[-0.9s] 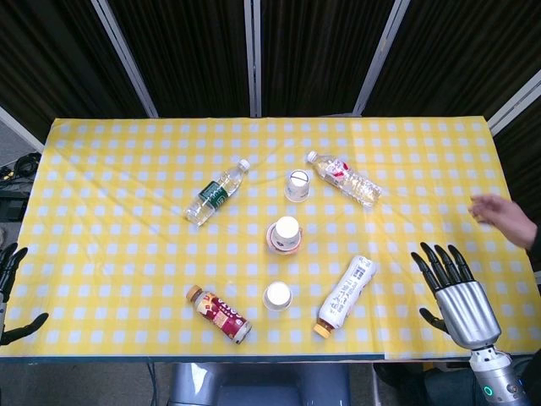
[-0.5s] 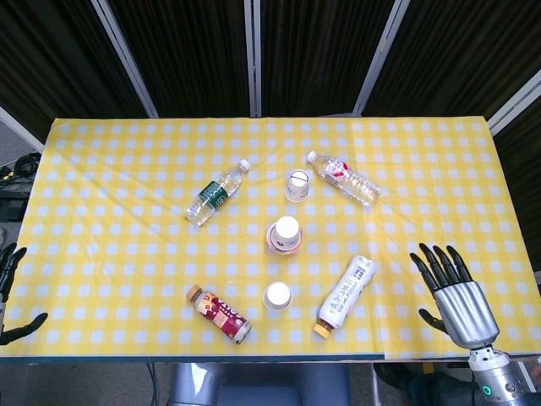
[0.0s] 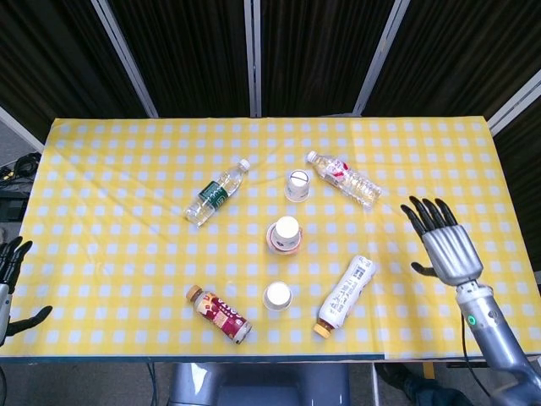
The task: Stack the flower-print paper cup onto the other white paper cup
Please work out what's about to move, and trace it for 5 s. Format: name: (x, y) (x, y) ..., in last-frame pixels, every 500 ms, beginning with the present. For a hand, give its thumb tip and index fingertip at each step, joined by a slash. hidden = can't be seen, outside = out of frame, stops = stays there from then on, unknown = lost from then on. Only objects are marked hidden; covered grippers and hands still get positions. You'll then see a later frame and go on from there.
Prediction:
flower-print paper cup with a black line on its base: (298, 185) (298, 185) (297, 185) (294, 185) (287, 170) (285, 181) (288, 264) (279, 291) (276, 293) stops
left robot hand: (51, 309)/(31, 243) (46, 298)/(25, 234) (44, 294)/(22, 232) (43, 293)/(21, 230) (44, 293)/(22, 230) (48, 295)/(26, 232) (47, 298)/(25, 234) (46, 298)/(25, 234) (48, 298)/(28, 235) stops
right robot hand: (413, 265)/(402, 206) (344, 197)/(330, 144) (313, 192)/(302, 148) (301, 190)/(295, 161) (293, 177)/(287, 152) (295, 190)/(283, 164) (301, 270)/(279, 249) (289, 294)/(266, 276) (297, 301)/(254, 270) (303, 281)/(255, 243) (306, 253)/(268, 207)

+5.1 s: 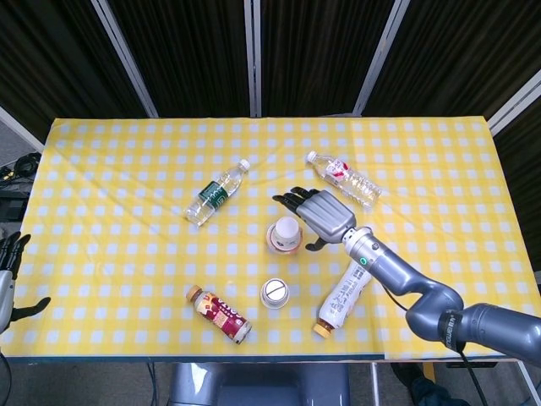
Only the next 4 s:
white paper cup: (287, 233) (287, 233) (284, 232) (280, 238) (281, 287) (276, 289) stops
right robot hand: (307, 247)/(273, 198) (299, 247)/(270, 206) (292, 239)/(274, 214) (289, 244)/(271, 220) (295, 291)/(271, 271) (288, 295)/(263, 275) (293, 299)/(262, 273) (325, 294)/(285, 253) (379, 268)/(354, 215)

